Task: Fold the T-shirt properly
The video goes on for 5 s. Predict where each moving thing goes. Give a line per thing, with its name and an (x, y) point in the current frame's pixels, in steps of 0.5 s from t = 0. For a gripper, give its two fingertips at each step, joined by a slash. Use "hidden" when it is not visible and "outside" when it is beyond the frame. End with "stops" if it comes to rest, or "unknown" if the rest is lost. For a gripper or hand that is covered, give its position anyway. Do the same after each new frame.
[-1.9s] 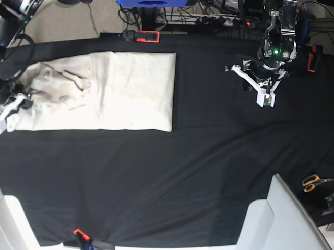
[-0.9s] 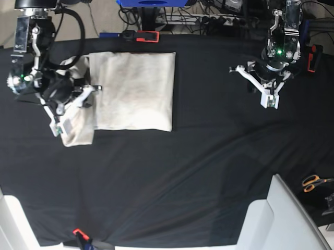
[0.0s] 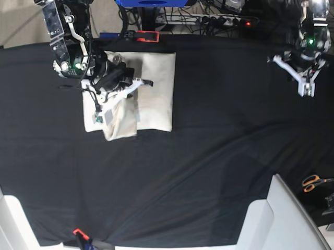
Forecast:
robot's left gripper: (290, 79)/(289, 79) (299, 69)/(299, 69) (298, 69)/(298, 69) (298, 69)/(298, 69) (298, 69)/(298, 69) (298, 70)/(298, 70) (299, 69)/(298, 69) (299, 69)/(299, 69) (300, 74)/(300, 74) (299, 83)/(299, 83) (294, 77)/(294, 77)
robot's right gripper: (131, 97)/(128, 97) (131, 101)/(128, 101) (144, 97)/(141, 96) (142, 101)/(139, 100) (149, 98)/(146, 98) (150, 101)/(146, 101) (165, 99)/(147, 99) (144, 86)/(143, 86) (158, 66)/(157, 66) (161, 69)/(161, 69) (162, 109)/(162, 109)

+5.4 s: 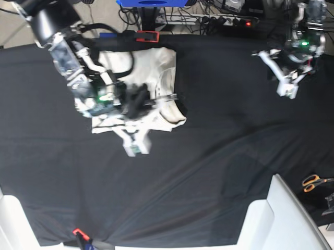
white T-shirt: (132, 91) (132, 91) (132, 91) (132, 91) (131, 91) (131, 91) (137, 97) (153, 99) (155, 101) (147, 107) (146, 109)
robot's left gripper: (271, 78)/(271, 78) (223, 91)/(201, 80) (200, 93)/(181, 85) (189, 93)/(171, 88) (163, 89)/(145, 81) (156, 91)/(146, 88) (153, 100)/(151, 98) (169, 109)/(167, 106) (191, 123)/(190, 119) (147, 129)/(147, 125) (149, 122)/(149, 118)
robot's right gripper: (156, 120)/(156, 120) (93, 124)/(93, 124) (92, 121)/(91, 121) (92, 121)/(92, 121) (92, 121)/(92, 121) (91, 120)/(91, 120) (90, 120)/(90, 120) (90, 121)/(90, 120) (91, 123)/(90, 123) (91, 123)/(90, 123) (89, 121)/(89, 121)

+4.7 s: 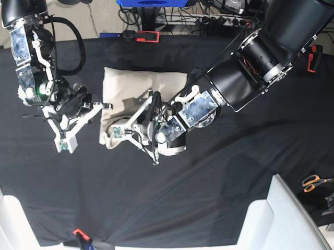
white T-shirt: (144, 109) (147, 109) (147, 109) (148, 115) stops
robot's left gripper: (142, 126)/(142, 122) (149, 120)/(149, 117) (149, 122)/(148, 118) (152, 135)/(151, 127) (157, 162)/(156, 141) (159, 145)/(159, 145) (218, 126)/(218, 126) (265, 89)/(265, 89) (266, 84)/(266, 84) (262, 82)/(262, 82) (262, 83)/(262, 83)
robot's right gripper: (90, 123)/(90, 123) (89, 121)/(89, 121) (89, 121)/(89, 121) (89, 121)/(89, 121) (89, 121)/(89, 121) (89, 122)/(89, 122) (91, 143)/(91, 143) (120, 163)/(114, 163) (162, 153)/(150, 161) (185, 157)/(173, 166) (185, 155)/(174, 164)

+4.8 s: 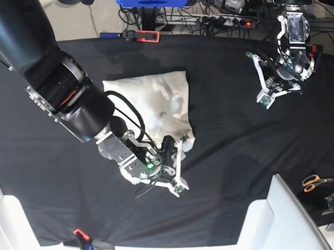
robot's left gripper: (262, 82)/(262, 82) (262, 83)/(262, 83) (262, 83)/(262, 83) (262, 83)/(262, 83) (262, 83)/(262, 83) (262, 83)/(262, 83) (262, 83)/(262, 83) (258, 89)/(258, 89) (240, 97)/(240, 97) (193, 108)/(193, 108) (178, 111)/(178, 111)
robot's right gripper: (180, 159)/(168, 168) (185, 149)/(174, 158) (187, 147)/(176, 155) (181, 150)/(181, 150) (181, 162)/(181, 163) (172, 171)/(172, 171) (173, 179)/(164, 184) (150, 164)/(139, 168) (136, 128)/(135, 128) (98, 120)/(98, 120) (99, 112)/(98, 112)

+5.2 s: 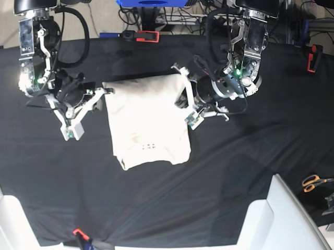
robot's left gripper: (177, 105)/(177, 105) (193, 87)/(193, 87) (245, 92)/(245, 92) (240, 86)/(240, 86) (218, 102)/(218, 101) (167, 97)/(167, 97) (184, 90)/(184, 90) (177, 113)/(177, 113) (163, 88)/(163, 88) (179, 110)/(179, 110) (282, 99)/(282, 99)
robot's right gripper: (99, 112)/(98, 112) (99, 112)/(98, 112) (114, 111)/(114, 111) (124, 92)/(123, 92) (128, 101)/(128, 101) (117, 104)/(116, 104) (115, 104)/(114, 104) (114, 111)/(114, 111) (103, 114)/(103, 114) (108, 112)/(107, 112) (148, 98)/(147, 99)

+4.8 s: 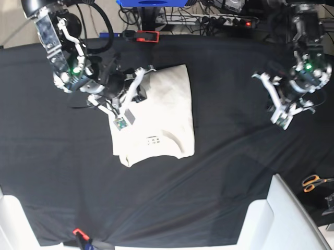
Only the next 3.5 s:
robot's left gripper: (265, 109)/(265, 109) (287, 96)/(287, 96) (286, 91)/(286, 91) (285, 89)/(285, 89) (281, 85)/(281, 85) (240, 31)/(239, 31) outside outside
robot's right gripper: (144, 101)/(144, 101) (141, 93)/(141, 93) (135, 94)/(135, 95) (125, 109)/(125, 109) (122, 123)/(121, 123) (85, 87)/(85, 87) (90, 16)/(89, 16) outside

